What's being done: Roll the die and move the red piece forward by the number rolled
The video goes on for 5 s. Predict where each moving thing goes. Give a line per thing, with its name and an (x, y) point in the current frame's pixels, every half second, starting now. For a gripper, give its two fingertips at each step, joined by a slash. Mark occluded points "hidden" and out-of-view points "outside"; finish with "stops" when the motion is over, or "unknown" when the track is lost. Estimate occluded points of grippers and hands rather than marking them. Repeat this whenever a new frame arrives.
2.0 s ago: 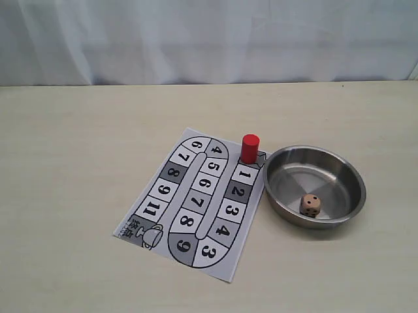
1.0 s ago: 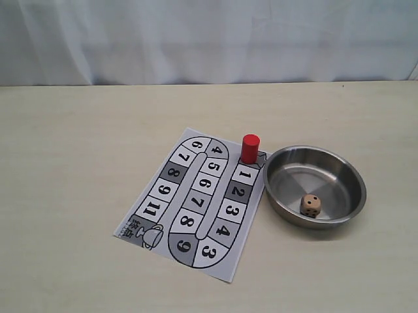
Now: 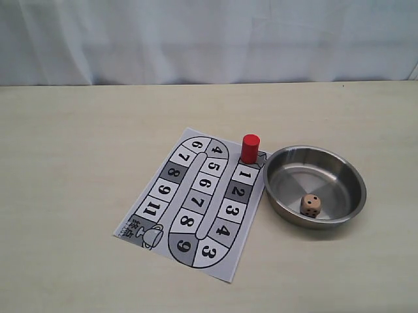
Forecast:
wooden die: (311, 205) (311, 205) (311, 205) (311, 205) (311, 205) (312, 207) (312, 183) (347, 120) (277, 129) (222, 137) (210, 140)
robot's right gripper: outside (361, 123)/(398, 116) (305, 178)/(336, 172) (299, 190)/(329, 184) (294, 203)/(327, 197) (293, 209)/(322, 203) (298, 186)/(319, 180) (335, 122)/(358, 117) (289, 116)/(314, 120) (266, 109)/(301, 116) (272, 109)/(301, 114)

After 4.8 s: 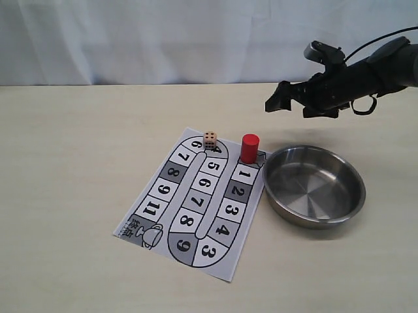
robot's right gripper: (267, 107)/(303, 114) (285, 89)/(288, 89) (221, 104)/(223, 103) (205, 144)/(207, 144) (206, 134)/(208, 134) (211, 147)/(213, 147) (212, 153)/(214, 152) (212, 153)/(214, 153) (201, 144)/(224, 141) (231, 142)/(259, 129) (236, 155)/(257, 145)

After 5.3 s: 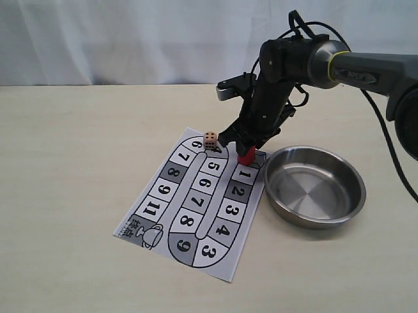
red cylindrical game piece: (247, 150) (245, 151) (242, 150) (243, 155) (245, 163) (237, 157) (230, 166) (237, 181) (239, 188) (231, 194) (228, 186)
robot's right gripper: (239, 154)/(255, 147) (236, 154)/(253, 147) (234, 157)/(251, 150) (228, 156)/(245, 149) (236, 171)/(253, 164) (224, 151)/(242, 145) (219, 174)/(237, 167) (230, 182)/(248, 174) (225, 196)/(244, 187) (222, 201)/(241, 192) (217, 191)/(237, 182)

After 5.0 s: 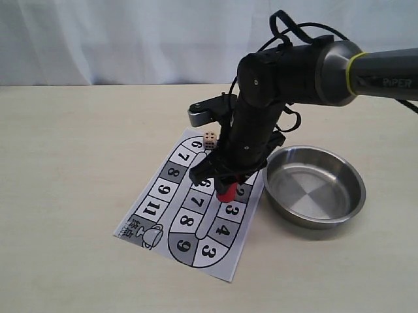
red cylindrical game piece: (228, 186) (218, 210) (227, 220) stops
robot's right gripper: (217, 191)/(237, 182) (217, 226)/(235, 213) (209, 237)/(239, 216) (185, 185)/(218, 163) (186, 150)/(188, 149) (267, 141)/(269, 141) (316, 137)/(318, 137) (318, 140)/(320, 140) (338, 118)/(341, 118) (389, 87)/(392, 86) outside

